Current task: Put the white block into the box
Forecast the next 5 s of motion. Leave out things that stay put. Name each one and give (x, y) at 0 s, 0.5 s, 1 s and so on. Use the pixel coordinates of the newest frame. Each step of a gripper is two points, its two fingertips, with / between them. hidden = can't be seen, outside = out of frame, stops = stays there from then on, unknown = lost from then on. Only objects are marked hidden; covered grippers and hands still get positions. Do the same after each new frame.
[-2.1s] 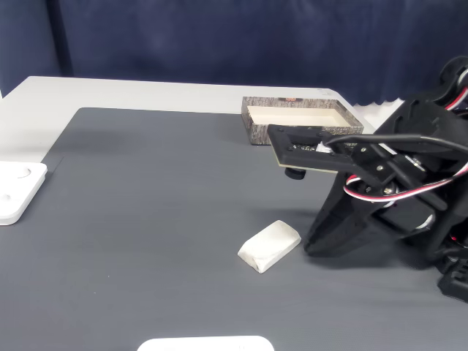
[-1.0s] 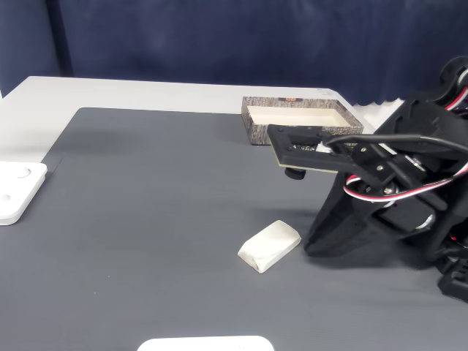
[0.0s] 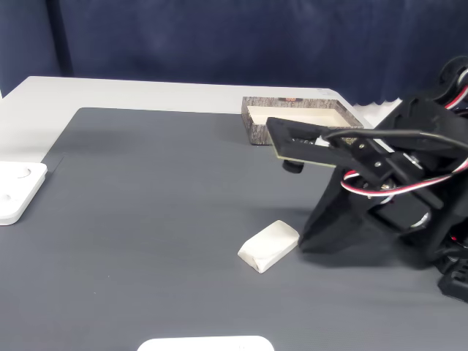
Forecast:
gripper: (309, 247)/(309, 247) (318, 219)/(318, 218) (313, 215)/(313, 215) (291, 226)/(290, 226) (272, 212)/(272, 211) (275, 210)/(275, 210) (279, 210)/(271, 202) (265, 204)/(249, 177) (267, 220)/(247, 194) (262, 231)/(244, 207) (260, 232)/(239, 205)

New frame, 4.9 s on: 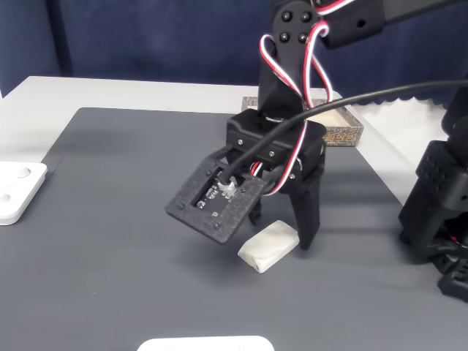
white block: (269, 246) (269, 246) (269, 246) (269, 246) (269, 246) (270, 246) (274, 245) (284, 208) (294, 170) (302, 128) (311, 86)
gripper: (262, 232)/(242, 206) (260, 232)/(241, 207) (260, 238)/(242, 214) (258, 239)/(241, 216) (255, 243)/(237, 219) (260, 246)/(244, 229) (271, 249)/(259, 237) (280, 210)/(269, 199) (288, 173)/(281, 162) (304, 112)/(310, 106) (303, 82)/(312, 80)

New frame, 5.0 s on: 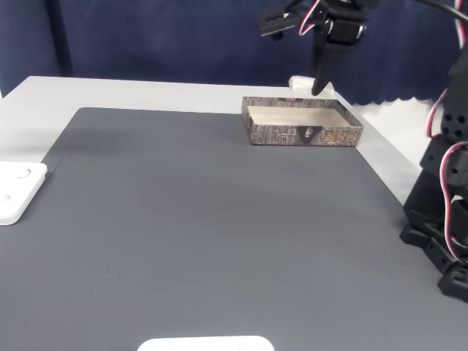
white block: (311, 86) (302, 103) (299, 109) (296, 116) (293, 121) (291, 124) stops
gripper: (303, 82)/(312, 80) (291, 105)/(300, 103) (291, 106)/(302, 106) (287, 111)/(296, 109) (285, 118)/(293, 116) (283, 118)/(291, 116) (280, 115)/(298, 111) (281, 97)/(300, 92) (296, 78)/(310, 71) (299, 75)/(298, 58) (295, 125)/(291, 121)

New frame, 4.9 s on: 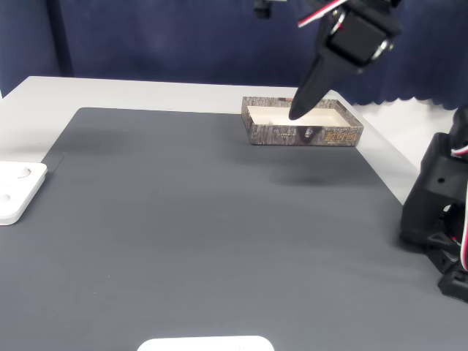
gripper: (294, 115)/(286, 106) (299, 175)/(298, 175) (330, 230)/(329, 230) (318, 228)/(318, 228) (314, 236)/(314, 236) (298, 237)/(297, 236) (311, 245)/(308, 244) (311, 245)/(310, 244) (313, 248)/(312, 248) (313, 250)/(313, 250) (316, 255)/(315, 255)

